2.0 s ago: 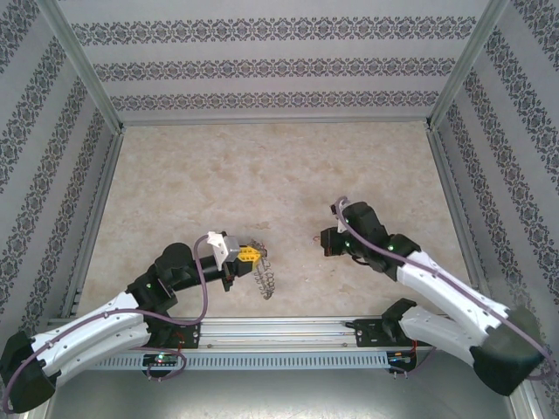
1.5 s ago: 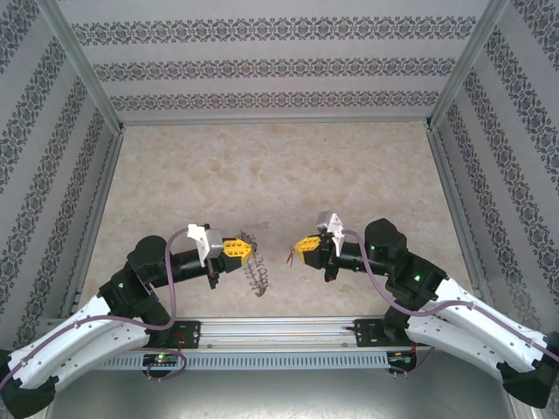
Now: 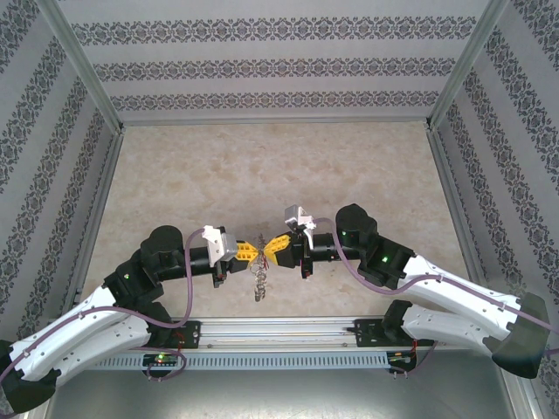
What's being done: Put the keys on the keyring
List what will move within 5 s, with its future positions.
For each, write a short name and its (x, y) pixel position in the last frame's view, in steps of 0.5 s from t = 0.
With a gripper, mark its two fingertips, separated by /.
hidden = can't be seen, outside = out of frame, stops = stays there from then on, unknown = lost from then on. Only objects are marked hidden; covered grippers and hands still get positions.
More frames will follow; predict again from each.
red-headed key: (266, 261) (266, 258) (263, 259) (263, 264) (265, 269) (265, 269) (268, 266) (273, 260) (275, 260) (275, 265) (275, 270)
robot's left gripper: (258, 254)/(258, 254) (258, 253)/(258, 253) (257, 252)/(257, 252) (257, 256)/(257, 256) (259, 262)/(259, 262) (260, 260)/(260, 260) (261, 252)/(262, 259) (261, 235)/(264, 246) (268, 248)/(268, 248) (269, 253)/(269, 253) (271, 254)/(271, 254)
robot's right gripper: (265, 252)/(265, 251) (267, 249)/(267, 248) (266, 250)/(266, 250) (274, 256)/(277, 241) (265, 262)/(266, 248) (264, 263)/(263, 255) (265, 255)/(265, 254) (269, 247)/(269, 246) (271, 249)/(271, 248) (270, 260)/(271, 251) (272, 259)/(272, 257)

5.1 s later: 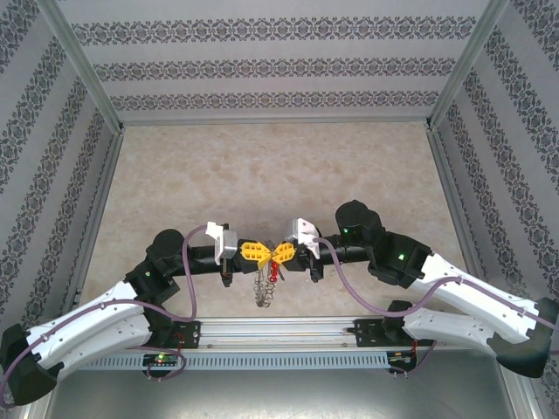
red-headed key: (275, 271) (274, 271) (273, 271) (274, 272) (272, 269) (271, 266) (271, 266) (272, 259) (273, 252) (270, 263) (269, 269)
robot's left gripper: (271, 255)/(271, 255) (268, 240)/(269, 249) (268, 250)/(270, 258) (271, 255)/(271, 258) (264, 260)/(264, 260) stops
robot's right gripper: (273, 260)/(273, 259) (273, 256)/(273, 255) (273, 257)/(273, 257) (273, 260)/(273, 259) (274, 267)/(275, 254) (274, 269)/(275, 260) (280, 271)/(280, 258) (271, 264)/(271, 263) (267, 266)/(267, 259) (277, 264)/(277, 252) (270, 268)/(270, 259)

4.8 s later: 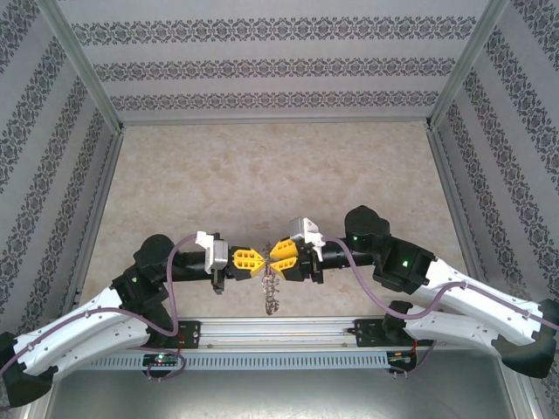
metal disc with keyrings: (270, 278) (266, 278) (266, 276) (275, 268) (275, 270) (275, 272) (274, 273) (270, 273) (270, 274) (275, 277) (271, 275)
red-headed key: (268, 270) (269, 269) (272, 269) (279, 262) (279, 264) (279, 266) (276, 267) stops
robot's left gripper: (265, 262)/(265, 262) (266, 262)/(266, 262) (267, 259)/(267, 261) (262, 238)/(265, 251) (271, 246)/(273, 256) (271, 251)/(272, 258) (269, 251)/(270, 259) (272, 254)/(273, 259) stops
robot's right gripper: (271, 267)/(271, 257) (268, 267)/(268, 260) (270, 262)/(270, 261) (276, 255)/(276, 254) (277, 257)/(277, 256) (275, 258)/(275, 257) (274, 260)/(274, 259) (274, 261)/(274, 260) (275, 266)/(275, 256) (279, 261)/(279, 257) (276, 261)/(276, 260)

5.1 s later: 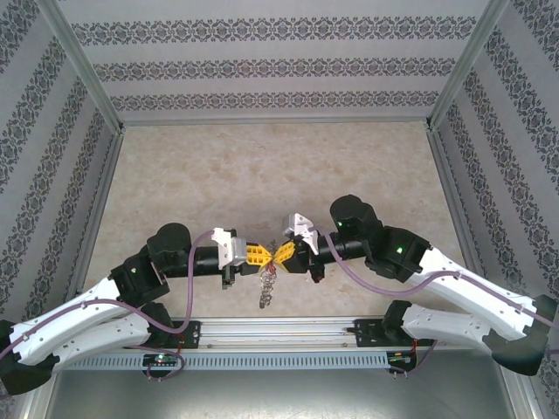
robot's left gripper: (272, 258)/(272, 258) (272, 258)/(272, 258) (271, 258)/(271, 259) (273, 259)/(273, 259) (272, 250)/(273, 260) (266, 241)/(269, 253) (269, 243)/(271, 253) (271, 246)/(273, 254) (271, 256)/(271, 256) (266, 259)/(266, 260) (268, 262)/(268, 262)
robot's right gripper: (274, 262)/(275, 261) (270, 262)/(271, 255) (282, 263)/(283, 250) (273, 267)/(272, 257) (275, 259)/(275, 258) (277, 253)/(277, 252) (276, 255)/(276, 254) (274, 257)/(274, 256) (273, 258)/(273, 257) (278, 262)/(279, 254) (277, 268)/(277, 263)

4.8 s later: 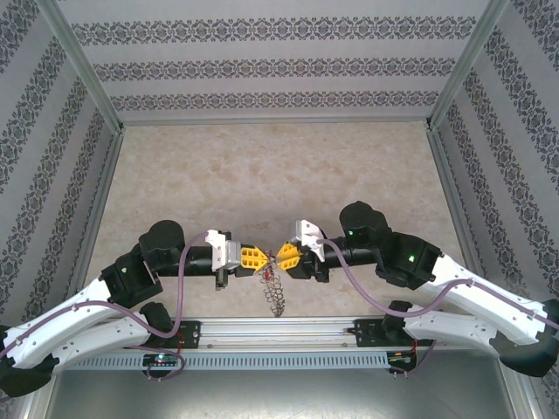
metal disc with keyrings: (272, 282) (266, 276) (267, 277) (268, 278) (268, 279) (267, 279) (266, 278) stops
robot's left gripper: (267, 261)/(267, 261) (268, 262)/(268, 262) (269, 262)/(269, 263) (269, 262)/(269, 262) (268, 262)/(268, 262) (267, 260)/(267, 260) (268, 261)/(268, 261) (269, 260)/(269, 260) (269, 261)/(269, 261) (269, 260)/(269, 260) (261, 242)/(262, 255)

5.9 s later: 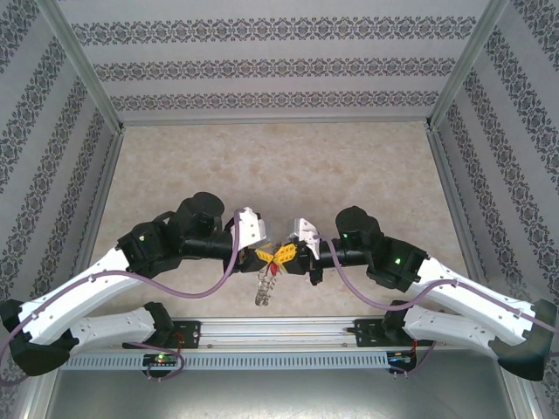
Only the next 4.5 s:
metal disc with keyrings: (267, 273) (270, 275) (272, 278) (274, 279) (273, 277) (271, 275) (266, 271) (268, 276) (279, 278) (273, 274)
robot's left gripper: (271, 246)/(272, 258) (275, 258)/(275, 258) (272, 260)/(272, 260) (274, 259)/(274, 259) stops
robot's right gripper: (274, 261)/(275, 260) (276, 261)/(276, 260) (274, 263)/(274, 260) (278, 262)/(278, 260) (278, 262)/(278, 261) (278, 262)/(278, 261) (278, 260)/(278, 259) (276, 258)/(276, 257) (279, 261)/(280, 250) (278, 268)/(279, 251)

